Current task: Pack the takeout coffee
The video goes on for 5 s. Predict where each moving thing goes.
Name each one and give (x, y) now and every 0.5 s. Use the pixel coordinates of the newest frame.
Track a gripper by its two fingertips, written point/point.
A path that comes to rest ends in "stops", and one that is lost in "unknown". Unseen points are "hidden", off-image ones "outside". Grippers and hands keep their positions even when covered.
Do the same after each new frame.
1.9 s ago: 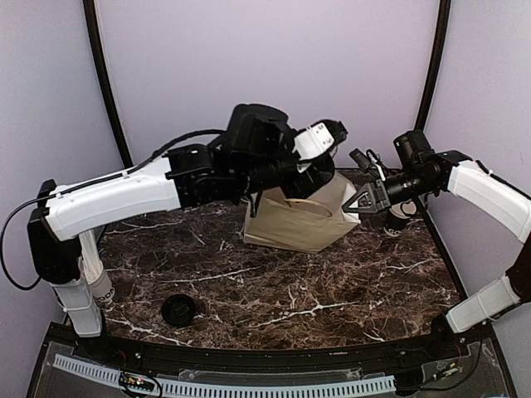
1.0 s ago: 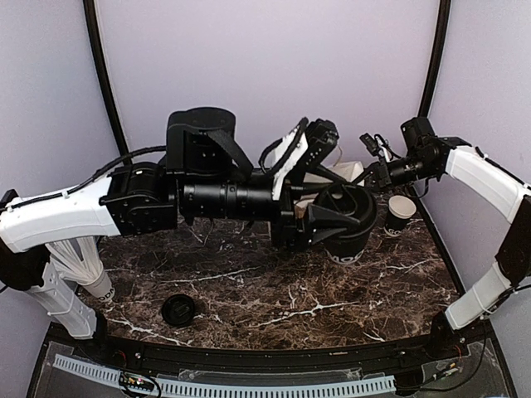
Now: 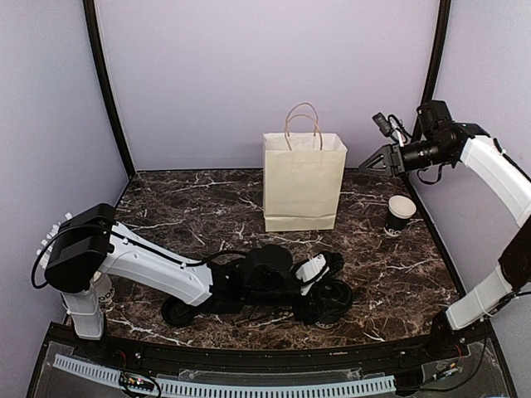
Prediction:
cream paper bag with handles: (304, 182) (304, 182) (304, 182) (304, 182) (304, 182) (304, 182) (304, 182) (304, 182) (298, 185) (283, 212) (279, 227)
black lidded coffee cup: (331, 302) (331, 302) (331, 302) (331, 302) (331, 302) (331, 302) (332, 296) (334, 287) (339, 281) (348, 226) (334, 201)
robot's left gripper: (332, 280)/(343, 307) (327, 275)/(341, 311) (286, 205)/(311, 243) (250, 207)/(279, 234) (249, 212)/(277, 238) (247, 212)/(276, 236) (233, 139)/(265, 145) (259, 150)/(278, 146) (269, 151)/(270, 151) (243, 178)/(244, 178) (213, 198)/(231, 192)
robot's right gripper: (360, 169)/(367, 169) (373, 224)/(372, 206) (361, 289)/(346, 254) (349, 310)/(330, 275) (341, 311)/(325, 277) (340, 312)/(325, 281) (339, 307)/(328, 280) (339, 297)/(331, 269) (342, 291)/(335, 263) (361, 243)/(356, 214) (342, 162)/(340, 132)

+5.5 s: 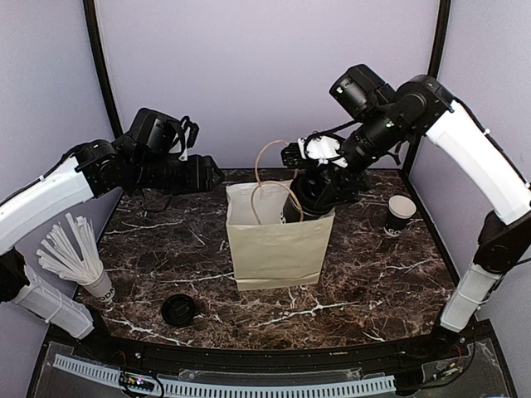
cream paper bag with handles: (279, 234) (281, 236) (291, 246) (310, 262) (313, 264) (313, 264) (316, 266) (320, 269) stops
black lidded coffee cup: (306, 200) (298, 216) (303, 235) (318, 258) (324, 263) (324, 257) (327, 254) (332, 253) (333, 254) (334, 258) (335, 262)
robot's left gripper: (200, 181)/(223, 178) (214, 214)/(232, 211) (246, 227)/(261, 225) (255, 254)/(271, 254) (250, 252)/(267, 253) (242, 173)/(254, 187) (283, 208)/(288, 224) (290, 207)/(292, 226) (289, 208)/(287, 231) (310, 227)/(310, 237) (310, 255)/(309, 262)
robot's right gripper: (316, 208)/(308, 178) (304, 220)/(298, 194) (308, 247)/(303, 222) (324, 270)/(317, 243) (332, 273)/(323, 246) (336, 268)/(326, 240) (338, 264)/(328, 236) (339, 260)/(330, 233) (343, 261)/(333, 234) (344, 267)/(334, 240) (346, 272)/(337, 246)

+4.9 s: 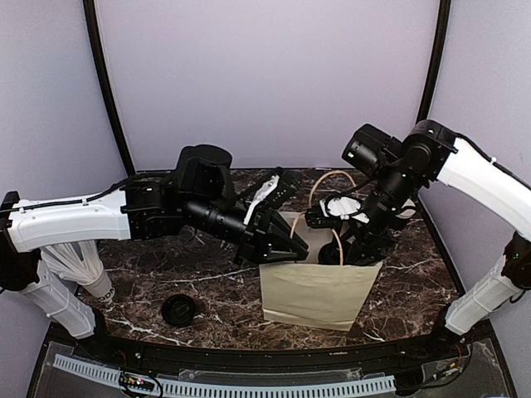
cream paper bag with handles: (319, 269) (321, 274) (323, 278) (325, 276) (332, 278) (339, 282) (336, 285) (333, 288) (330, 289) (330, 291) (327, 286)
black lidded coffee cup: (334, 262) (338, 263) (337, 262) (338, 274) hidden hidden hidden hidden (335, 299) (334, 300) (333, 291)
robot's left gripper: (306, 250)/(305, 257) (318, 259)/(318, 268) (320, 273)/(319, 284) (319, 264)/(320, 276) (318, 264)/(319, 278) (318, 262)/(318, 276) (315, 265)/(316, 277) (313, 268)/(313, 280) (282, 203)/(303, 240) (275, 232)/(302, 253) (294, 249)/(306, 258)
robot's right gripper: (345, 270)/(336, 245) (347, 272)/(341, 247) (344, 265)/(337, 239) (346, 283)/(338, 256) (348, 296)/(340, 271) (347, 301)/(339, 276) (340, 296)/(331, 271) (341, 306)/(331, 282) (341, 308)/(332, 284) (341, 312)/(329, 288) (339, 303)/(326, 273)

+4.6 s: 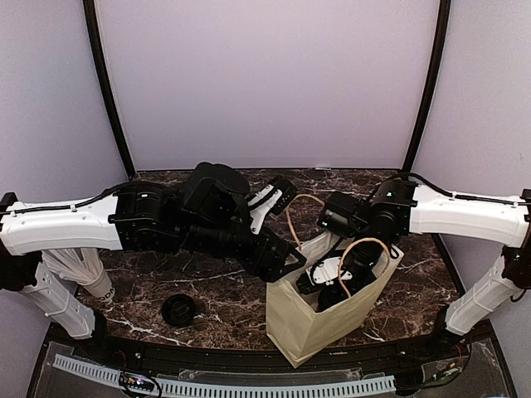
cream paper bag with handles: (329, 291) (328, 284) (332, 279) (334, 272) (332, 256) (328, 244) (332, 242) (341, 246) (353, 249) (356, 271) (353, 270)
black lidded coffee cup: (334, 301) (335, 289) (342, 283) (340, 277) (340, 264) (336, 249) (342, 246) (351, 250) (356, 250) (365, 275) (367, 285)
brown cardboard cup carrier: hidden hidden hidden hidden hidden hidden (324, 261) (331, 260) (338, 263) (347, 288) hidden
robot's left gripper: (278, 240)/(304, 261) (298, 246)/(305, 252) (297, 239)/(299, 240) (295, 230)/(296, 230) (292, 218)/(293, 219) (295, 207)/(296, 208) (300, 206)/(301, 207) (307, 213)/(308, 214) (322, 231)/(322, 232) (323, 243)/(324, 245) (322, 234)/(323, 235)
robot's right gripper: (342, 311)/(330, 287) (342, 301)/(326, 267) (336, 291)/(320, 252) (328, 278)/(311, 236) (328, 247)/(318, 198) (324, 211)/(323, 162) (342, 188)/(347, 141) (368, 217)/(369, 165) (382, 202)/(394, 154) (385, 213)/(395, 164) (380, 185)/(396, 135)

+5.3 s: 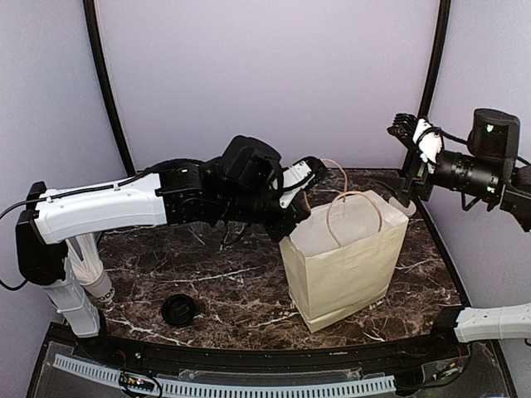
cream paper bag with handles: (344, 257) (330, 239) (339, 246) stops
black lidded coffee cup: hidden (336, 238) (344, 250) stops
white wrapped straw: (86, 253) (86, 253) (86, 253) (86, 253) (86, 253) (86, 253) (86, 253) (86, 253) (86, 253) (76, 208) (114, 134)
robot's left gripper: (307, 214)/(307, 215) (301, 210)/(302, 211) (287, 181)/(305, 194) (119, 173)/(136, 169) (70, 195)/(103, 187) (52, 213)/(72, 204) (67, 220)/(77, 216) (64, 218)/(71, 215) (68, 217)/(69, 216) (48, 159)/(50, 159) (91, 87)/(92, 86)
robot's right gripper: (371, 176)/(390, 130) (373, 168)/(397, 127) (373, 158)/(398, 116) (374, 153)/(400, 114) (374, 163)/(399, 122) (370, 170)/(393, 128) (368, 174)/(391, 133) (367, 176)/(390, 134) stops

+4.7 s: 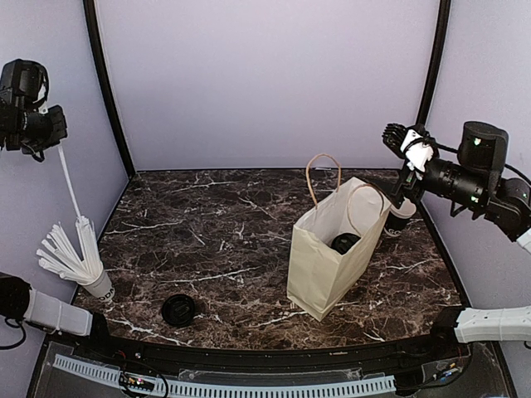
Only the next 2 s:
white wrapped straw: (71, 186) (145, 99) (250, 124) (310, 189) (314, 240)
robot's left gripper: (60, 135)/(61, 134) (123, 66)/(124, 65) (204, 70)/(203, 69) (298, 140)/(299, 140) (282, 155)/(309, 176)
robot's right gripper: (366, 178)/(388, 135) (367, 163)/(391, 126) (391, 142)/(419, 120) (412, 143)/(440, 130) (415, 133)/(444, 126)

